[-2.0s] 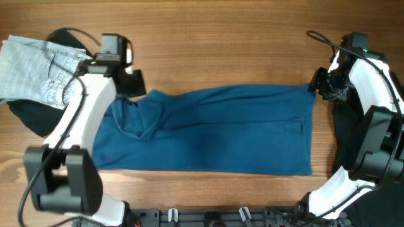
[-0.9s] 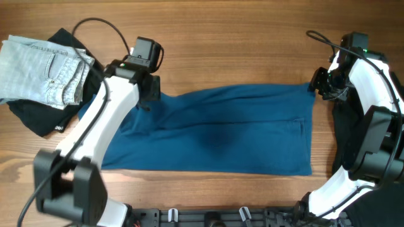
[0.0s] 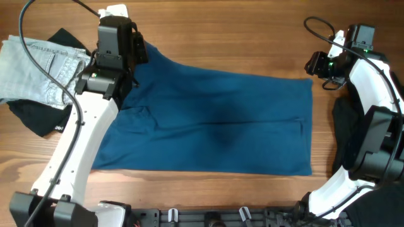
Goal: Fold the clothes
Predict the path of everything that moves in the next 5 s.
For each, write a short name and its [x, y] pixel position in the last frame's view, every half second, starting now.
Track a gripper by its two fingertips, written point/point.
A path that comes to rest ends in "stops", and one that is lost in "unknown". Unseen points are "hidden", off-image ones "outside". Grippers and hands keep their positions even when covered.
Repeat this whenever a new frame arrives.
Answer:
blue polo shirt: [199, 119] [200, 119] [201, 118] [199, 125] [199, 132] [201, 134] [197, 136] [191, 138] stops
robot's left gripper: [126, 38]/[127, 38] [130, 36]/[130, 36] [127, 32]/[127, 32] [126, 69]/[126, 69] [99, 116]/[99, 116] [96, 117]/[96, 117] [95, 126]/[95, 126] [96, 136]/[96, 136] [88, 144]/[89, 144] [80, 145]/[93, 139] [79, 138]/[93, 131]
robot's right gripper: [307, 65]/[322, 71] [301, 78]/[316, 84] [306, 84]/[306, 84] [316, 94]/[316, 95] [317, 119]/[317, 119] [311, 80]/[311, 80] [315, 102]/[315, 103] [311, 131]/[311, 131] [319, 140]/[321, 141] [306, 133]/[333, 148] [289, 129]/[305, 140]

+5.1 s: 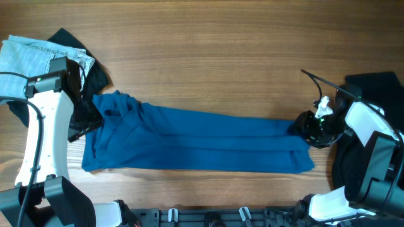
blue polo shirt: [189, 138] [199, 132] [204, 128] [189, 128] [182, 129] [182, 129] [182, 129] [182, 129] [186, 129] [186, 123] [194, 118]
robot's left gripper: [79, 137]/[93, 130] [78, 135]/[94, 127] [82, 128]/[101, 117] [83, 128]/[101, 117] [83, 128]/[101, 117] [84, 128]/[106, 115] [110, 126]/[129, 116] [104, 134]/[128, 120] [122, 130]/[140, 119] [137, 134]/[137, 133] [167, 107]/[167, 107]
robot's right gripper: [286, 130]/[297, 139] [309, 103]/[310, 103] [306, 102]/[307, 103] [241, 107]/[243, 108] [226, 105]/[231, 107] [209, 113]/[209, 113] [243, 109]/[245, 109] [245, 112]/[249, 112] stops

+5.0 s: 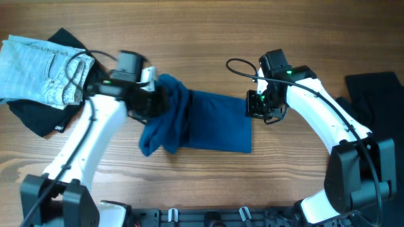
blue polo shirt: [194, 118] [215, 124] [213, 122] [213, 122] [226, 120] [226, 120] [239, 127] [242, 129] [242, 129] [234, 127] [233, 125]
robot's left gripper: [167, 107]/[167, 107] [213, 117]/[226, 116] [174, 106]/[189, 105] [163, 101]/[172, 99] [162, 104]/[174, 102] [184, 120]/[195, 119] [180, 118]/[193, 117] [191, 109]/[205, 108] [213, 111]/[219, 111] [192, 109]/[197, 108] [187, 109]/[204, 106]
robot's right gripper: [246, 113]/[250, 114] [243, 113]/[253, 115] [227, 117]/[241, 114] [238, 117]/[238, 117] [259, 110]/[270, 112] [220, 115]/[235, 111] [266, 127]/[266, 127] [255, 99]/[270, 101] [258, 96]/[258, 96] [282, 99]/[299, 104] [248, 128]/[256, 128]

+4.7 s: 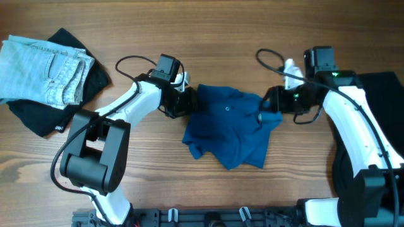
blue polo shirt: [230, 125] [234, 125] [243, 127] [226, 109] [190, 78] [137, 55] [39, 67] [37, 73] stops
robot's left gripper: [192, 111]/[203, 108] [182, 117]/[199, 115] [179, 115]/[199, 113] [205, 116]/[227, 114] [238, 124]/[239, 124] [118, 32]/[119, 30] [16, 85]/[22, 62] outside [72, 114]/[115, 115] [60, 119]/[105, 116] [59, 120]/[104, 116]
robot's right gripper: [259, 105]/[274, 106] [263, 128]/[263, 128] [267, 122]/[276, 123] [261, 137]/[262, 137] [261, 139]/[261, 139] [259, 106]/[265, 107] [260, 108]/[264, 109] [260, 99]/[264, 100] [284, 96]/[325, 85] [281, 96]/[321, 89] [278, 100]/[318, 88]

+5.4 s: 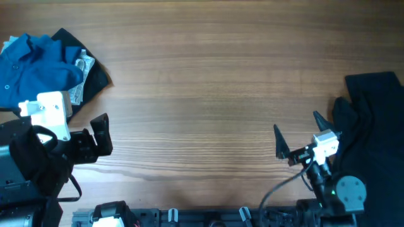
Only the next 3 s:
robot's left gripper: [59, 120]/[104, 116] [59, 120]/[104, 116] [59, 120]/[104, 116] [71, 94]/[117, 98] [93, 117]/[131, 119] [106, 120]/[139, 122] [106, 120]/[139, 122]

